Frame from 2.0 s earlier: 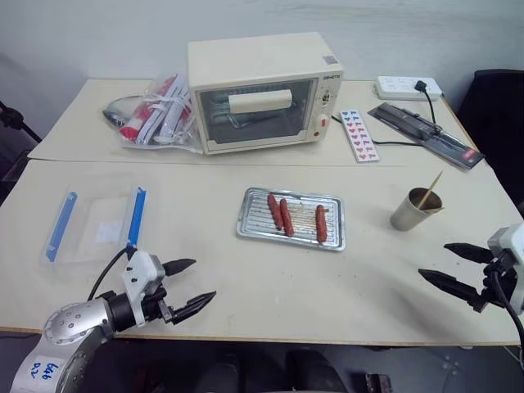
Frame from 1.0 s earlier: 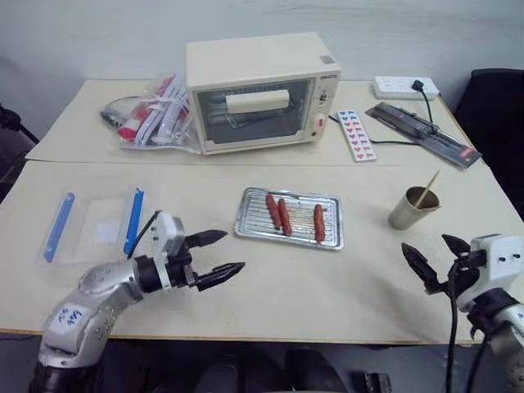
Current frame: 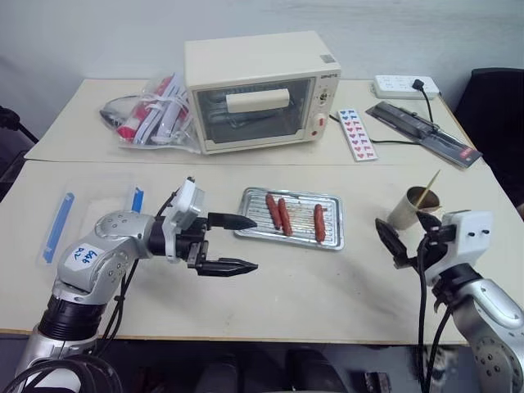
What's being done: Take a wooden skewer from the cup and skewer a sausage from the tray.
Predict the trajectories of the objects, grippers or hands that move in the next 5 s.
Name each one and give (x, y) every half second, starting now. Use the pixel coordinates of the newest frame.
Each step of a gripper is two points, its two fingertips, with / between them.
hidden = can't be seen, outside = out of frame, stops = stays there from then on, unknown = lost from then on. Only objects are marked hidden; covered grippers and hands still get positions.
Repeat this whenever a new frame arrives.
wooden skewer: (425, 211) (425, 211) (420, 206) (420, 205) (418, 204) (415, 202) (418, 188) (394, 158) (298, 177) (287, 188) (287, 188)
metal cup: (413, 208) (413, 208) (411, 205) (413, 204) (412, 203) (405, 199) stops
wooden skewer: (422, 196) (422, 196) (416, 192) (416, 190) (416, 189) (406, 185) (403, 183) (405, 183) hidden hidden hidden
wooden skewer: (423, 212) (423, 212) (418, 207) (418, 205) hidden (418, 188) (420, 188) (418, 185) hidden hidden hidden
left gripper: (257, 224)/(258, 266) (264, 218)/(264, 261) (268, 210)/(269, 254) (269, 210)/(271, 252) (269, 209)/(272, 253) (269, 208)/(272, 252) (268, 203)/(272, 247) (268, 187)/(275, 231) (268, 175)/(278, 213) (272, 179)/(279, 202) (287, 174)/(294, 192)
right gripper: (376, 218)/(416, 211) (394, 210)/(438, 204) (391, 204)/(433, 198) (390, 200)/(430, 196) (402, 192)/(420, 190) (407, 190)/(415, 189) (418, 176)/(422, 173) (423, 140)/(423, 133) (325, 163)/(322, 157) (315, 174)/(314, 168) (314, 174)/(313, 168)

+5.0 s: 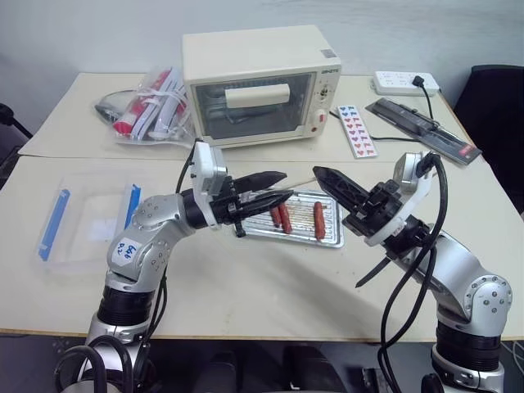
wooden skewer: (287, 188) (287, 188) (287, 187) (266, 182) (235, 198) (242, 195) (240, 194) (240, 193) (248, 212) (259, 229) (268, 235)
red sausage: (320, 221) (320, 221) (320, 221) (319, 221) (322, 221) (320, 221) (313, 219) (316, 218) (331, 229) (334, 241) (327, 245)
wooden skewer: hidden hidden hidden hidden (410, 182) (407, 180) (400, 179) (400, 179) (400, 179) (401, 179) (404, 179)
left gripper: (287, 174)/(294, 192) (285, 186)/(287, 192) (287, 184)/(288, 191) (257, 181)/(259, 188) (223, 197)/(224, 203) (231, 193)/(232, 199) (231, 192)/(232, 198) (232, 192)/(232, 197) (237, 209)/(237, 216) (247, 223)/(246, 230) (257, 229)/(256, 236)
right gripper: (314, 174)/(313, 168) (314, 174)/(313, 168) (315, 170)/(314, 165) (329, 198)/(327, 191) (318, 225)/(328, 212) (310, 228)/(328, 219) (309, 224)/(319, 219) (312, 223)/(322, 218) (333, 237)/(337, 227) (337, 250)/(340, 237) (331, 253)/(335, 240)

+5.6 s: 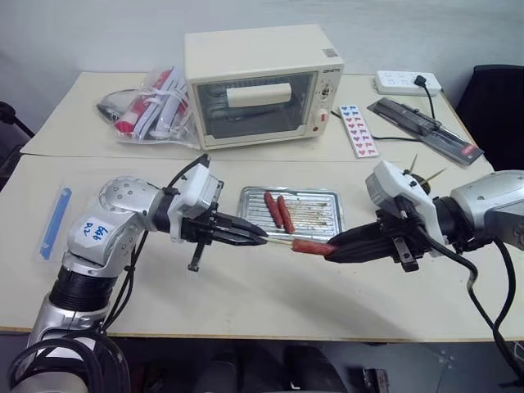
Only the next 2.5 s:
wooden skewer: (280, 242) (264, 237) (206, 214) (120, 214) (47, 218) (83, 209)
red sausage: (320, 250) (303, 233) (232, 192) (133, 187) (56, 189) (93, 186)
left gripper: (269, 235)/(267, 242) (250, 231)/(250, 237) (195, 221)/(199, 226) (111, 229)/(117, 232) (41, 233)/(47, 233) (73, 219)/(80, 220)
right gripper: (324, 258)/(327, 243) (323, 238)/(322, 210) (313, 203)/(312, 175) (296, 210)/(292, 182) (291, 213)/(287, 179) (290, 215)/(289, 178)

